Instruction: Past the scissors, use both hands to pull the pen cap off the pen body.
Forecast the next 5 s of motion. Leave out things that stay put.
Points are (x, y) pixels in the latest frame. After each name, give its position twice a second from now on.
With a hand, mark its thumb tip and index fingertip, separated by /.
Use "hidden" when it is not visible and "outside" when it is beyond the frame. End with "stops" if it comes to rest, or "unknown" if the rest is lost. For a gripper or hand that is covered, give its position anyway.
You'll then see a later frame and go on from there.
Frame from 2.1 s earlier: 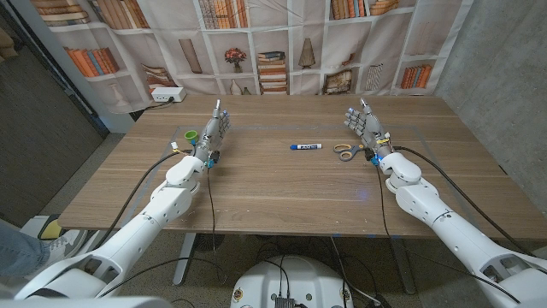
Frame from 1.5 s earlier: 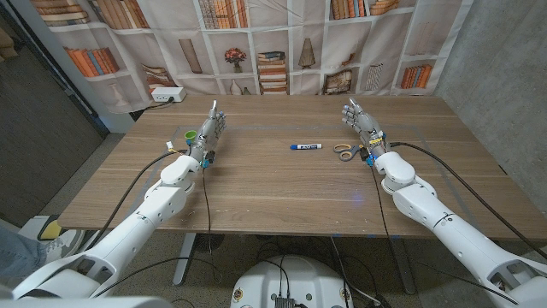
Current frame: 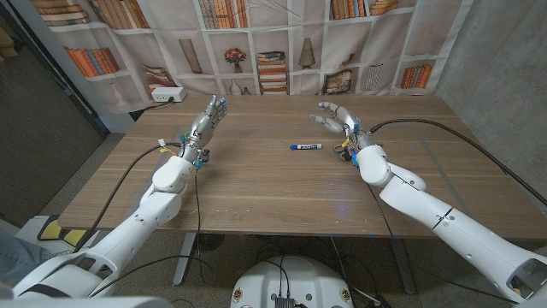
left robot hand: (215, 96)/(223, 99) (215, 97)/(224, 101) (215, 98)/(226, 103) (216, 100)/(228, 105) (216, 102)/(228, 107) (217, 104)/(229, 109) (218, 105)/(230, 110) (220, 106)/(231, 111) (220, 106)/(231, 111) (222, 105)/(234, 111) (224, 105)/(237, 110)
right robot hand: (310, 116)/(320, 104) (306, 124)/(312, 109) (303, 130)/(308, 113) (303, 136)/(305, 120) (303, 143)/(304, 128) (304, 149)/(305, 135) (305, 152)/(304, 140) (307, 152)/(306, 143) (307, 149)/(306, 142) (305, 147)/(305, 140) (303, 146)/(304, 139)

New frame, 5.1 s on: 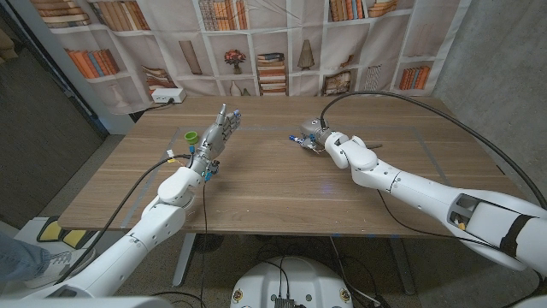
white marker body: (306, 143) (312, 143) (314, 138) (315, 132) (315, 127) (315, 126) (314, 125) (306, 123) (300, 123) (295, 126) (291, 129)
blue marker cap: (292, 138) (298, 139) (299, 134) (300, 128) (301, 121) (301, 117) (301, 115) (294, 112) (289, 111) (285, 112) (280, 114)
left robot hand: (225, 104)/(238, 110) (226, 101)/(238, 108) (223, 101)/(236, 107) (225, 102)/(235, 107) (234, 105)/(236, 104) (243, 108)/(239, 98) (250, 108)/(244, 90) (258, 108)/(254, 87) (262, 104)/(263, 83) (264, 96)/(269, 76) (268, 91)/(276, 72)
right robot hand: (303, 145)/(304, 139) (309, 145)/(312, 138) (312, 140)/(314, 133) (313, 135)/(315, 128) (315, 130)/(317, 123) (316, 129)/(317, 121) (315, 129)/(316, 121) (309, 128)/(308, 120) (303, 129)/(302, 120) (299, 132)/(297, 122) (295, 134)/(293, 125)

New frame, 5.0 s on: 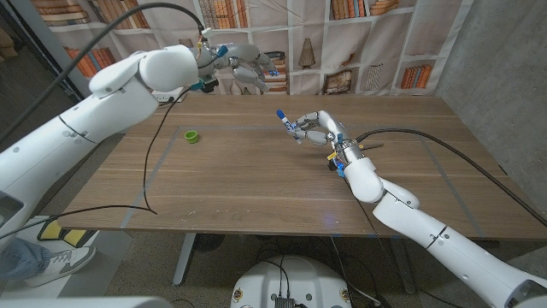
left robot hand: (268, 91)/(276, 72) (273, 95)/(283, 79) (278, 100)/(289, 87) (281, 103)/(293, 92) (278, 102)/(288, 93) (276, 103)/(284, 96) (277, 106)/(284, 101) (279, 110)/(286, 105) (282, 111)/(288, 107) stops

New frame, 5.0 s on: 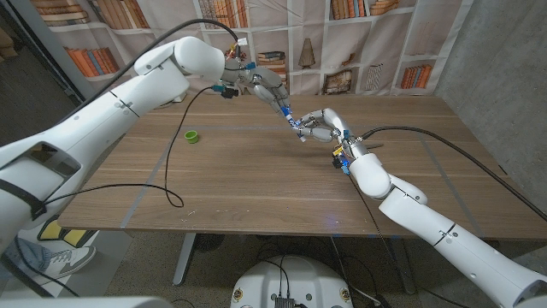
white marker body: (296, 127) (296, 128) (297, 129) (298, 129) (300, 129) (303, 129) (308, 127) (306, 123) (299, 120) (300, 113) (302, 105)
blue marker cap: (285, 111) (286, 112) (288, 112) (289, 113) (291, 113) (295, 114) (297, 113) (293, 110) (286, 107) (285, 102) (284, 98)
left robot hand: (283, 113)/(290, 110) (284, 114)/(291, 111) (285, 115)/(292, 112) (286, 115)/(293, 113) (290, 115)/(295, 113) (294, 115)/(298, 112) (295, 114)/(300, 110) (292, 112)/(297, 107) (285, 109)/(290, 104) (283, 104)/(289, 99) (282, 100)/(287, 94)
right robot hand: (297, 132)/(297, 122) (298, 132)/(297, 123) (299, 133)/(298, 124) (299, 133)/(299, 124) (301, 133)/(301, 124) (305, 133)/(304, 124) (309, 131)/(308, 123) (315, 127)/(311, 120) (318, 126)/(313, 119) (312, 117)/(318, 98) (301, 110)/(314, 84)

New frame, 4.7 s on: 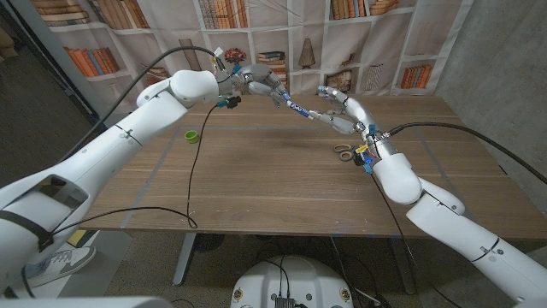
right robot hand: (309, 113)/(320, 89) (296, 109)/(310, 80) (304, 105)/(316, 76) (300, 110)/(307, 83) (296, 115)/(298, 90) (297, 115)/(299, 96) (297, 115)/(300, 102) (297, 115)/(299, 106) stops

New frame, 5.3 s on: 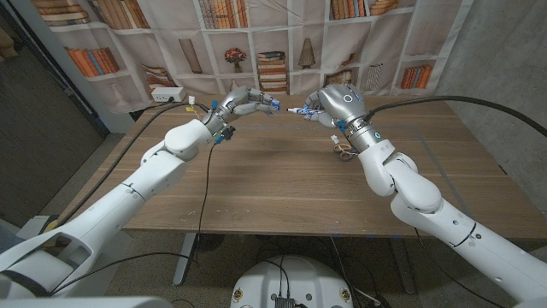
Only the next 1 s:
blue marker cap: (273, 107) (266, 108) (262, 109)
left robot hand: (273, 110)/(278, 103) (266, 111)/(270, 104) (262, 111)/(266, 104)

